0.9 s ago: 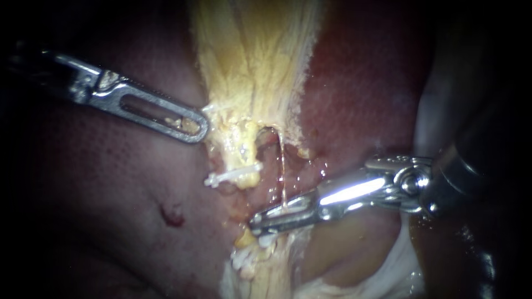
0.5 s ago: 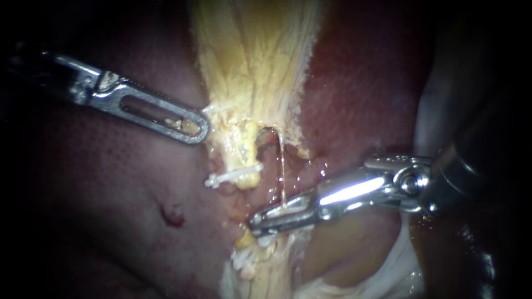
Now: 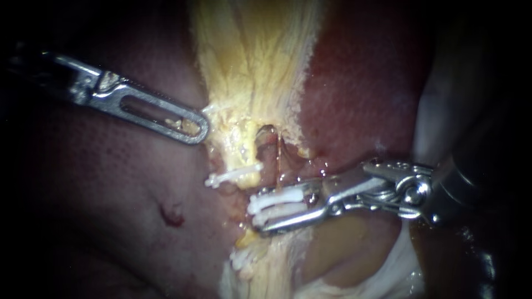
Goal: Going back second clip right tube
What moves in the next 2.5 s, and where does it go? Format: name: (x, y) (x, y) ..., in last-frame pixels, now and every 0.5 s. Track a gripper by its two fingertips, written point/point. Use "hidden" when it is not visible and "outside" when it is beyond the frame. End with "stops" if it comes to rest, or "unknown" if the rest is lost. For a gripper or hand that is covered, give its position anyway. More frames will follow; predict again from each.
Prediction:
white plastic clip: (277, 199) (270, 189) (276, 193) (278, 195) (281, 199) (284, 202)
white plastic clip: (234, 175) (234, 175) (234, 175) (234, 175) (242, 178) (249, 180)
left gripper: (205, 130)/(204, 126) (206, 131)/(205, 127) (206, 132)/(205, 128) (206, 133)/(204, 129) (217, 140)/(215, 136) (228, 147)/(226, 143)
right gripper: (252, 199)/(258, 232) (266, 170)/(265, 212) (289, 163)/(290, 208) (314, 154)/(318, 203) (330, 148)/(334, 198) (335, 146)/(338, 197)

